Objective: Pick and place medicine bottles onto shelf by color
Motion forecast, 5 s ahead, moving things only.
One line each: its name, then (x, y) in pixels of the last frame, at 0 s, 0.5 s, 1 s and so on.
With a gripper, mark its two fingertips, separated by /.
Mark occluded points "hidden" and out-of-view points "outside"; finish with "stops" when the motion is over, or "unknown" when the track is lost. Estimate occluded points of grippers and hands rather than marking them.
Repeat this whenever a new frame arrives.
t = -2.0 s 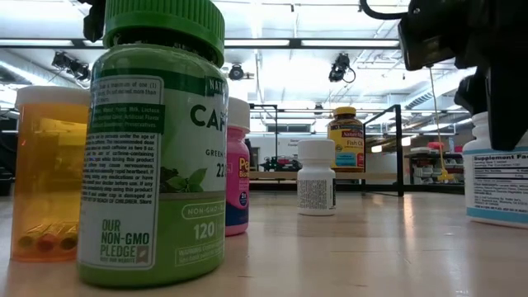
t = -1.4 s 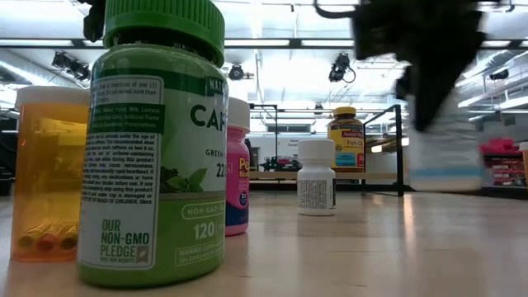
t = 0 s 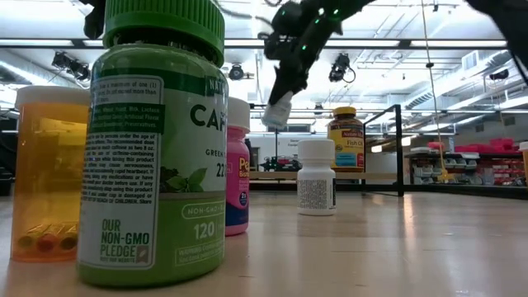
white bottle with blue-striped label: (278, 109) (287, 132) (296, 153) (298, 153) (300, 153) (300, 153) (304, 153) stops
robot's right gripper: (270, 103)/(273, 106) (277, 142)/(277, 141) (288, 152)/(286, 150) (293, 154)/(290, 150) (290, 141)/(289, 138) (278, 139)/(279, 135) (290, 144)/(290, 140) (289, 142)/(289, 137) (294, 130)/(290, 131) (316, 132)/(313, 135) (329, 133)/(325, 134)

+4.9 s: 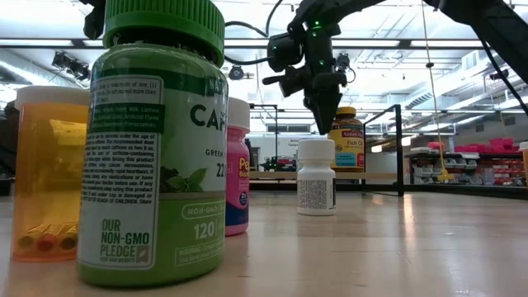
small orange pill bottle: (526, 173) (526, 173) (526, 173) (526, 173) (526, 173) (526, 173) (526, 173) (512, 163) (397, 141) (306, 128) (312, 147)
robot's right gripper: (327, 133)/(323, 135) (329, 129)/(325, 131) (310, 107)/(305, 114) (353, 84)/(346, 95) (457, 68)/(434, 89) outside/(507, 132) outside outside/(492, 166) (355, 117)/(347, 121) (297, 129)/(296, 131) (308, 146)/(305, 147)

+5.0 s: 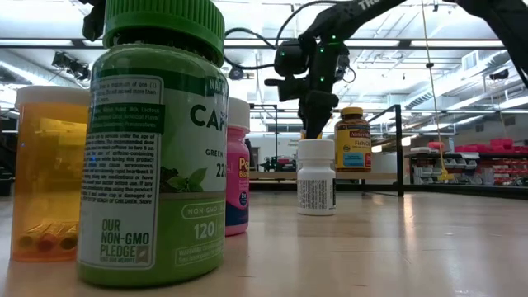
green caffeine bottle: (154, 139) (154, 139) (154, 139) (154, 139) (154, 139) (154, 139) (154, 139) (154, 139) (154, 138) (163, 118) (211, 50)
pink Pepto-Bismol bottle: (216, 167) (216, 167) (216, 167) (216, 167) (216, 167) (216, 167) (216, 167) (216, 167) (216, 167) (219, 167) (236, 170)
wide orange pill container: (79, 174) (79, 174) (79, 174) (79, 174) (79, 174) (79, 174) (79, 174) (79, 174) (79, 174) (67, 174) (26, 172)
robot's right gripper: (308, 146)/(305, 147) (312, 152)/(308, 152) (303, 133)/(300, 133) (275, 84)/(267, 101) (297, 47)/(271, 77) outside outside outside/(101, 7) (172, 13)/(137, 68) outside/(141, 42) (215, 9)/(212, 28)

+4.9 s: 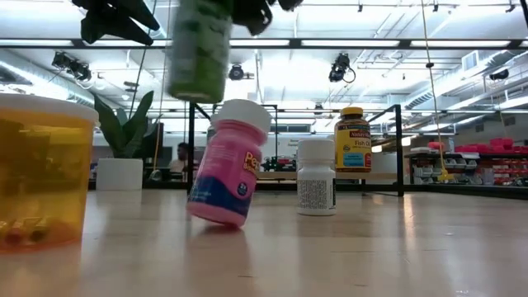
green caffeine bottle: (200, 43) (254, 81) (263, 133) (264, 142) (265, 152) stops
pink Pepto-Bismol bottle: (229, 164) (265, 196) (275, 196) (286, 198) (297, 199) stops
robot's right gripper: outside/(196, 15) (248, 61)/(254, 65) (255, 116)/(263, 117) (251, 131)/(260, 132) (256, 138)/(265, 139) (258, 118)/(270, 119) (246, 63)/(250, 77) (298, 18)/(268, 63) (356, 150)/(297, 165) (353, 172)/(300, 175) (353, 145)/(308, 147)

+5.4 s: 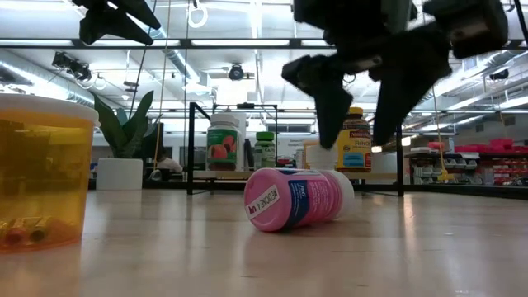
pink Pepto-Bismol bottle: (298, 199) (298, 198) (283, 199) (286, 188) (286, 150) (276, 95) (264, 57) (266, 63) (272, 68) (282, 72) (281, 91)
robot's left gripper: (153, 43)/(159, 28) (153, 42)/(159, 27) (151, 42)/(157, 26) (151, 42)/(157, 26) (155, 37)/(160, 20) (181, 43)/(189, 26) (225, 54)/(236, 37) (244, 70)/(255, 55) (245, 73)/(256, 58) (241, 62)/(252, 47) (204, 58)/(214, 47)
robot's right gripper: (381, 146)/(329, 150) (377, 182)/(312, 175) (360, 208)/(304, 195) (346, 201)/(299, 193) (334, 147)/(304, 149) (296, 100)/(288, 102) (281, 58)/(281, 70) (285, 60)/(286, 73) (272, 32)/(273, 46) (283, 42)/(283, 54) (278, 72)/(281, 79)

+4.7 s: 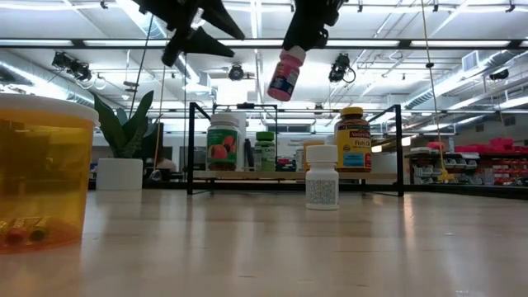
pink Pepto-Bismol bottle: (286, 73) (277, 103) (268, 133) (263, 151) stops
robot's left gripper: (233, 54)/(243, 39) (195, 63)/(203, 54) stops
robot's right gripper: (285, 48)/(286, 59) (270, 83)/(274, 89) (257, 128)/(262, 130) (254, 133)/(261, 135) (247, 81)/(266, 94) (259, 16)/(278, 37) (249, 0)/(269, 27) outside/(268, 21) stops

